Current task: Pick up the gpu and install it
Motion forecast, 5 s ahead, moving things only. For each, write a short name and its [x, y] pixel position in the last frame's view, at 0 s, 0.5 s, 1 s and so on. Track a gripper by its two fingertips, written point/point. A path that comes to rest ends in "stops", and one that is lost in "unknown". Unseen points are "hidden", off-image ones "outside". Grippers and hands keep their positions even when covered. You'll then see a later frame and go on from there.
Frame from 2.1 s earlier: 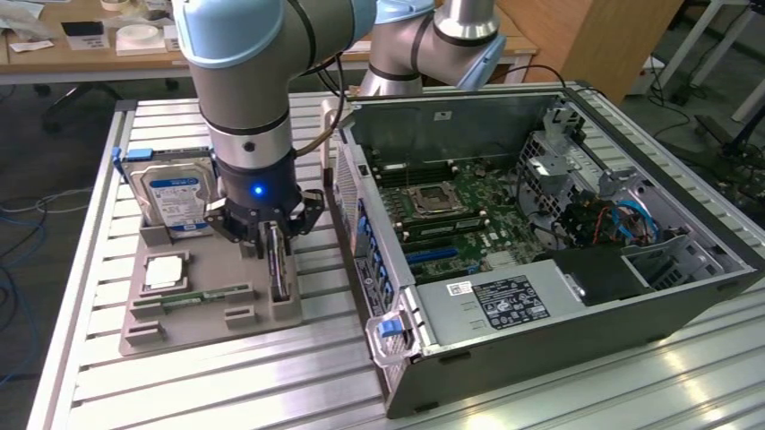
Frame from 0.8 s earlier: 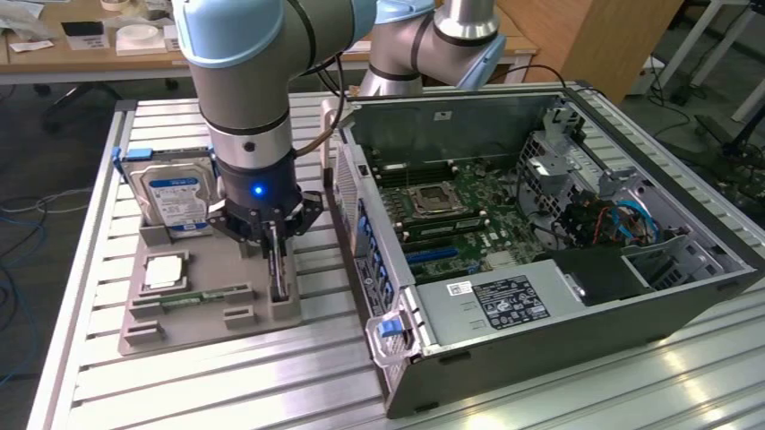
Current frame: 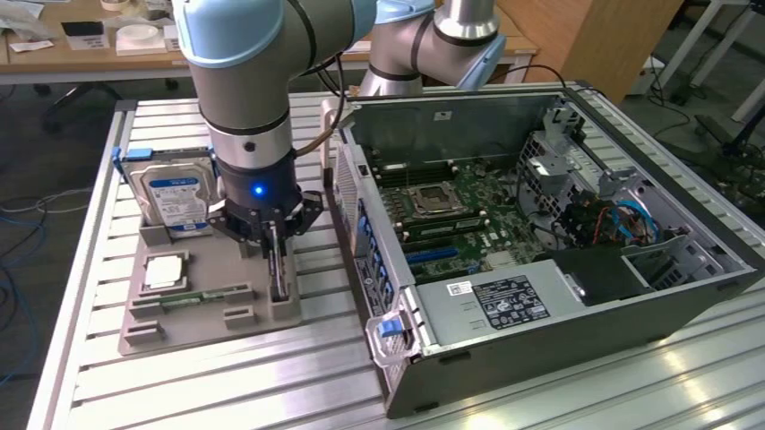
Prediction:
graphics card: [276, 254] [276, 254] [276, 253] [275, 251] [274, 244] [272, 237] [271, 231] [269, 225] [269, 220] stops
robot gripper: [265, 258]/[285, 256] [265, 257]/[285, 255] [265, 256]/[285, 254] [264, 252]/[284, 250] [263, 245]/[283, 242] [261, 237]/[282, 235] [261, 231]/[281, 228] [259, 224]/[280, 221] [258, 219]/[279, 216] stops

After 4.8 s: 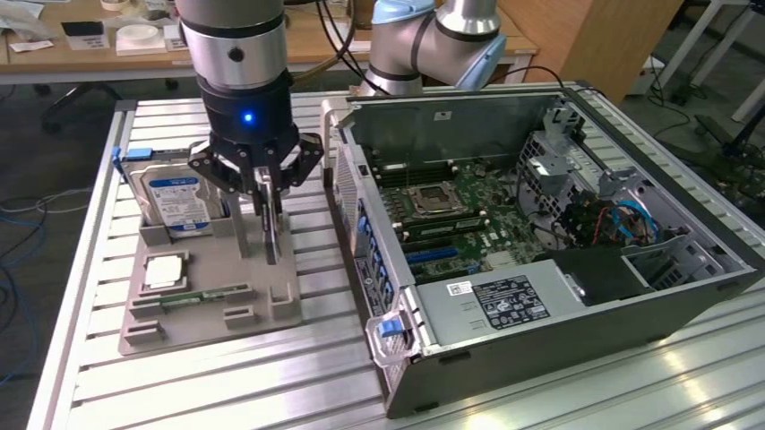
graphics card: [268, 216] [267, 214] [266, 210] [265, 203] [265, 196] [264, 188] [263, 182] [263, 178] [262, 174] [262, 170] [262, 167]
robot gripper: [257, 215]/[279, 213] [256, 213]/[278, 211] [255, 210]/[277, 207] [255, 202]/[277, 200] [254, 195]/[276, 192] [253, 187]/[275, 185] [252, 181]/[275, 178] [252, 177]/[275, 175] [251, 174]/[274, 171] [250, 170]/[274, 168] [250, 167]/[274, 165]

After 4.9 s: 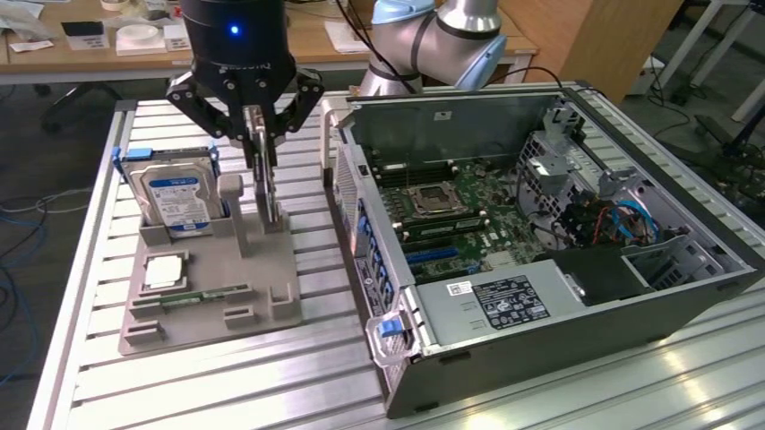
graphics card: [262, 167] [260, 162] [259, 156] [259, 154] [259, 153] [259, 153] [261, 153] [269, 151] [279, 150] [289, 149] [299, 148]
robot gripper: [250, 167]/[274, 165] [248, 162]/[273, 159] [247, 157]/[272, 154] [247, 155]/[271, 152] [247, 154]/[271, 152] [247, 154]/[272, 152] [249, 154]/[274, 152] [257, 153]/[282, 151] [266, 152]/[290, 150] [276, 152]/[300, 149] [285, 151]/[309, 148]

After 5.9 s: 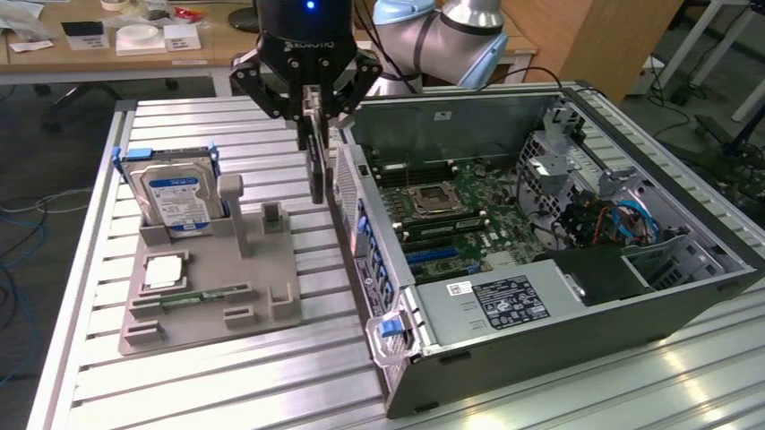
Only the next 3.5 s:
graphics card: [317, 147] [324, 146] [331, 146] [337, 145] [343, 145] [349, 144] [355, 143] [362, 142]
robot gripper: [302, 149]/[326, 147] [309, 149]/[333, 146] [316, 148]/[340, 146] [323, 148]/[347, 145] [329, 147]/[353, 145] [335, 146]/[359, 144] [341, 145]/[365, 143] [347, 145]/[371, 142]

